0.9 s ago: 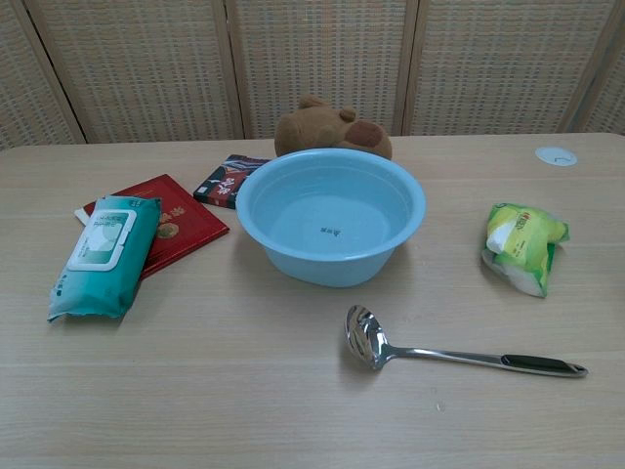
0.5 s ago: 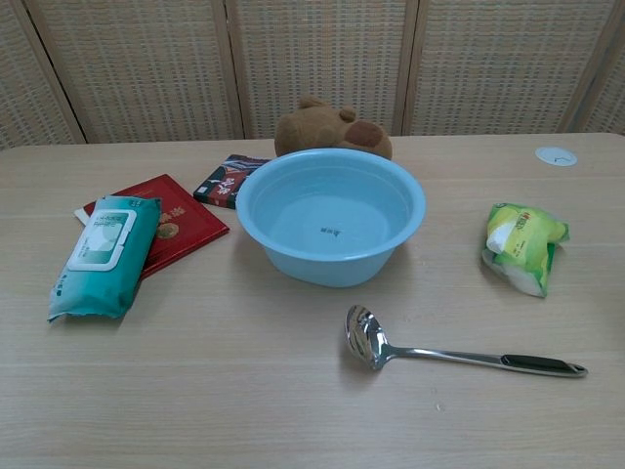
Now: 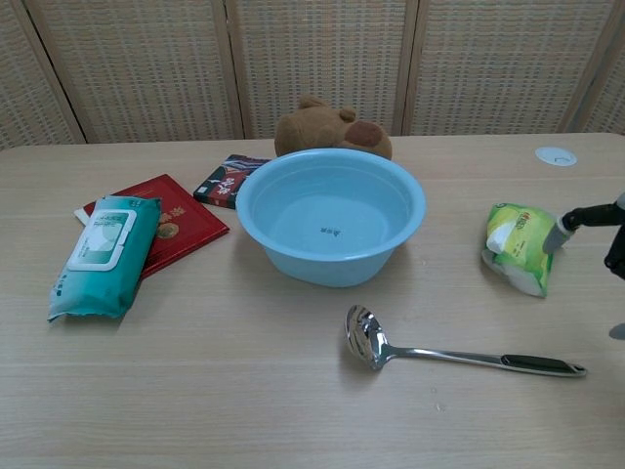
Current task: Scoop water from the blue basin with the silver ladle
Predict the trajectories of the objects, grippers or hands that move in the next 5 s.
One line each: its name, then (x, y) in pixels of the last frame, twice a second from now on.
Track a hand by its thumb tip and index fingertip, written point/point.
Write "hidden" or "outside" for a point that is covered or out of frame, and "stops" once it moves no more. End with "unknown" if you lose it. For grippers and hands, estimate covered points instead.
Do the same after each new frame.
silver ladle: (452, 352) (452, 352) (452, 352) (452, 352) (452, 356) (448, 356) (444, 317) (415, 234) (388, 148) (385, 150) (377, 168)
five-fingered robot hand: (611, 333)/(547, 250) (525, 358)/(500, 318) (508, 374)/(488, 344) (508, 378)/(493, 351) (507, 370)/(496, 353) (515, 352)/(503, 338) (524, 310)/(512, 297) (497, 217)/(484, 206) (446, 127)/(437, 118) (435, 122)/(425, 115) (420, 146)/(410, 135)

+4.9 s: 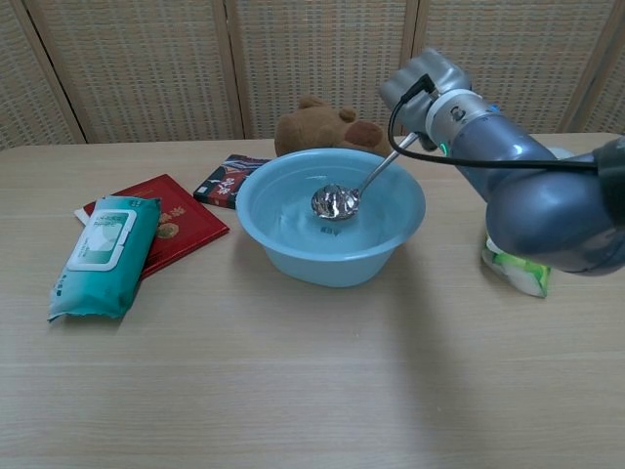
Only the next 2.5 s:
silver ladle: (378, 165) (371, 182) (382, 182) (395, 168) (403, 149) (403, 136)
five-fingered robot hand: (424, 143)/(414, 132) (405, 158)/(395, 149) (423, 162)/(415, 153) (441, 151)/(434, 141) (449, 130)/(441, 122) (449, 118)/(440, 109)

